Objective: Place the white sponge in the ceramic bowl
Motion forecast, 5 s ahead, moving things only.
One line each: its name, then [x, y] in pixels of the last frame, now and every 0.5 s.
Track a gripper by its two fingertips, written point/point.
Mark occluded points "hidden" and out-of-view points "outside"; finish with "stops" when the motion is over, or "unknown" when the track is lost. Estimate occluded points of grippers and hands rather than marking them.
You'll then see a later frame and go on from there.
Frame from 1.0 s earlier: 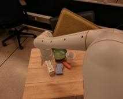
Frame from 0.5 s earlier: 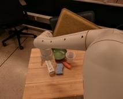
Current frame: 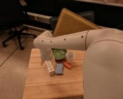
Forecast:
robot's right gripper: [43, 65]/[55, 64] [43, 65]/[55, 64] [43, 65]/[55, 64] [50, 61]/[61, 61] [52, 62]/[63, 62] [57, 65]/[68, 65] [56, 65]/[67, 65] [57, 65]/[67, 66] [55, 65]/[65, 65] [54, 66]/[63, 66] [54, 67]/[62, 67]

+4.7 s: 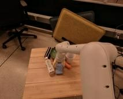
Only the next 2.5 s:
blue-gray sponge: [59, 69] [59, 69] [58, 69] [58, 64] [58, 58] [57, 53]
robot's right gripper: [53, 66]/[63, 66] [55, 67]/[61, 67] [58, 67]/[58, 67] [55, 61]/[56, 61] [60, 54]/[61, 54] [58, 50]/[59, 50]

